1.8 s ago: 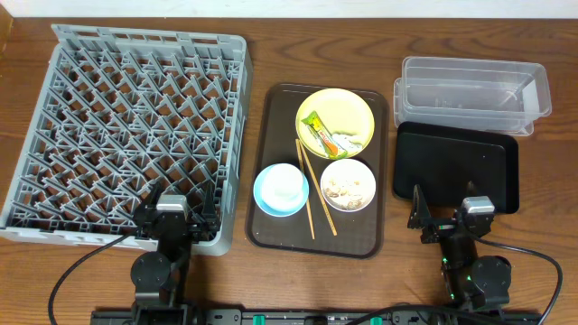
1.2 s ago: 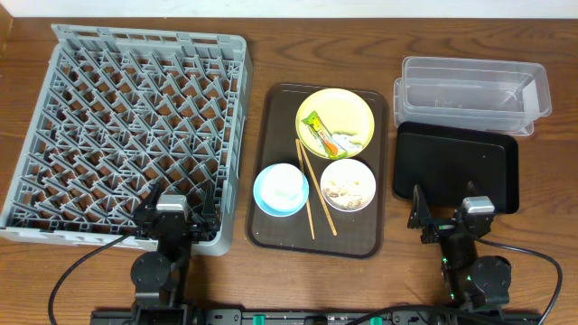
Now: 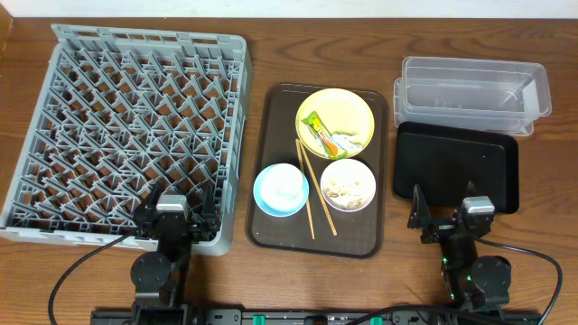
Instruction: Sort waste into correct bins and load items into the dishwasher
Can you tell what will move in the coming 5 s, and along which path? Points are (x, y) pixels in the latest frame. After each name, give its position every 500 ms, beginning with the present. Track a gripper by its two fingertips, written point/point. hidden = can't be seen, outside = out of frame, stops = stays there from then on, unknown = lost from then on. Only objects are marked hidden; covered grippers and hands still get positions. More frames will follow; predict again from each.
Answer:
green and yellow snack wrapper: (322, 135) (322, 135) (322, 135) (322, 135) (322, 135) (322, 135) (322, 135) (327, 127) (338, 108) (350, 89) (399, 94)
robot's left gripper: (162, 185)/(209, 186) (162, 185)/(209, 186) (162, 185)/(209, 186) (163, 186)/(210, 186) (166, 191)/(211, 190) (159, 195)/(207, 192) stops
robot's right gripper: (418, 186)/(466, 184) (418, 186)/(466, 184) (418, 186)/(466, 184) (421, 183)/(468, 183) (422, 154)/(471, 156) (398, 120)/(445, 114) (337, 122)/(376, 101) (311, 122)/(337, 106) (313, 147)/(326, 138) (334, 100)/(334, 100) (446, 66)/(452, 72)

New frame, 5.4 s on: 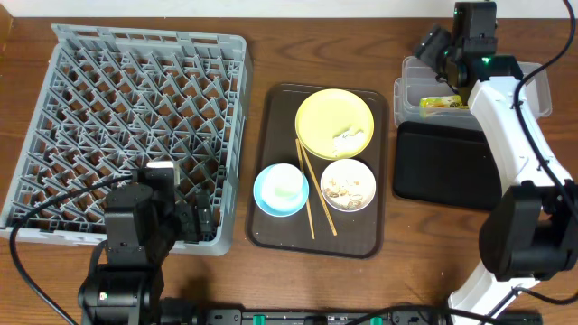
green and yellow snack wrapper: (446, 104) (448, 104) (448, 104) (452, 107) (456, 111) stops
crumpled white napkin: (348, 142) hidden hidden hidden hidden hidden (451, 92) stops
robot's right gripper: (421, 44)/(449, 64) (335, 109)/(365, 103) (339, 137)/(356, 134) (350, 126)/(350, 126) (443, 49)/(465, 58) (419, 104)/(449, 111) (326, 186)/(348, 176) (320, 205)/(330, 199) (326, 205)/(331, 202) (329, 205)/(330, 205) (334, 183)/(334, 183)

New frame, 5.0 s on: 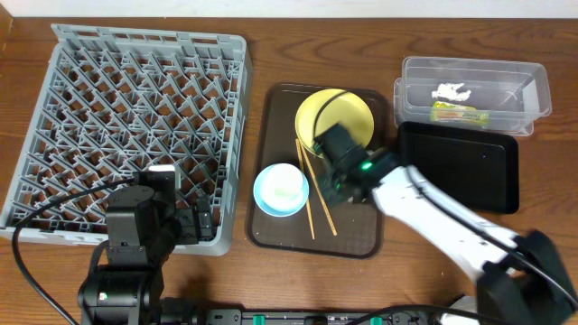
white bowl: hidden (405, 146) (419, 154) (437, 154) (448, 153) (457, 152) (463, 149) (470, 146) (450, 138) (397, 122) hidden
rice and food scraps: hidden (407, 153) (428, 168) (445, 177) (450, 180) stops
robot's right gripper: (334, 183)/(334, 183) (383, 141)/(383, 141) (409, 145)/(409, 145) (436, 142)/(436, 142) (455, 137)/(455, 137) (454, 141)/(454, 141) (454, 139)/(454, 139) (484, 128)/(484, 128) (455, 124)/(455, 124) (400, 111)/(400, 111) (347, 96)/(347, 96)

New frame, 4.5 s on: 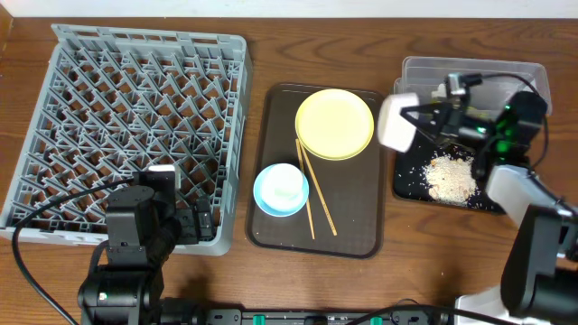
white bowl: (397, 122) hidden hidden hidden (331, 120) stops
white cup: (283, 185) (283, 185) (283, 185) (283, 185) (283, 185) (283, 185) (285, 182) (309, 131) (307, 121) (297, 124) (296, 125)
robot's left gripper: (160, 202)/(207, 198) (160, 202)/(207, 198) (160, 202)/(207, 198) (160, 202)/(207, 198) (160, 202)/(207, 198) (160, 202)/(207, 198) (160, 202)/(207, 198) (181, 173)/(227, 176) (248, 138)/(272, 155) (271, 131)/(283, 148) (289, 125)/(301, 148)
robot's right gripper: (400, 111)/(400, 111) (347, 96)/(347, 96) (329, 103)/(329, 103) (315, 130)/(315, 130) (312, 145)/(326, 134) (292, 159)/(303, 151) (293, 177)/(293, 177) (326, 115)/(326, 115) (308, 117)/(308, 117) (304, 119)/(304, 119) (300, 123)/(300, 123)

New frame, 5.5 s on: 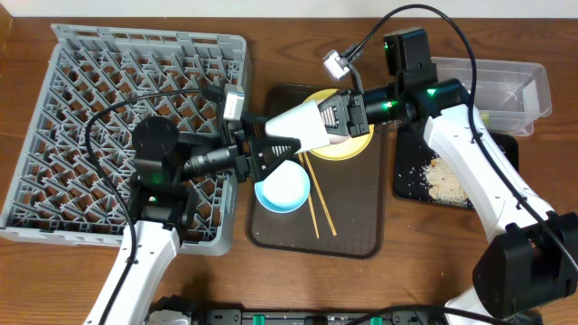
white cup: (297, 127) (299, 128) (253, 122) (201, 126) (176, 152) (151, 178) (142, 188) (145, 188) stops
robot's left gripper: (290, 124)/(299, 140) (290, 124)/(298, 141) (252, 126)/(267, 135) (177, 141)/(196, 133) (119, 190)/(145, 171) (129, 204)/(153, 185) (128, 191)/(149, 174) (134, 200)/(155, 182) (125, 192)/(157, 167) (171, 172)/(211, 157) (265, 160)/(302, 165)
robot's right gripper: (300, 124)/(300, 124) (300, 124)/(300, 123) (327, 121)/(333, 121) (388, 134)/(401, 134) (427, 143)/(442, 145) (428, 146)/(443, 148) (428, 146)/(443, 148) (428, 147)/(443, 148) (427, 149)/(443, 151) (424, 149)/(446, 152) (420, 148)/(450, 152)

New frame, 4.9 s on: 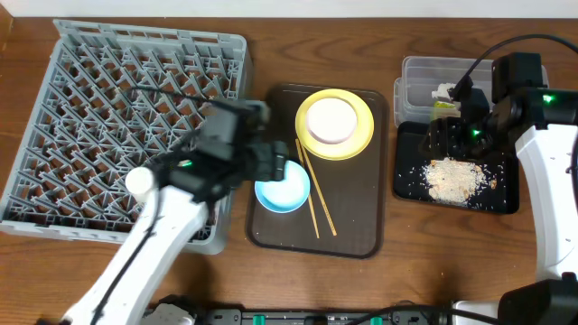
light blue bowl: (282, 186) (282, 186) (282, 186) (277, 177) (257, 151) (214, 124) (195, 124) (197, 123) stops
robot's left gripper: (251, 155)/(289, 157) (291, 192)/(313, 199) (304, 200)/(306, 201) (310, 178)/(312, 178) (282, 148)/(284, 148) (215, 115)/(216, 115) (189, 111)/(189, 110) (178, 111)/(178, 110) (171, 100)/(172, 100) (223, 119)/(236, 118) (217, 131)/(232, 132)

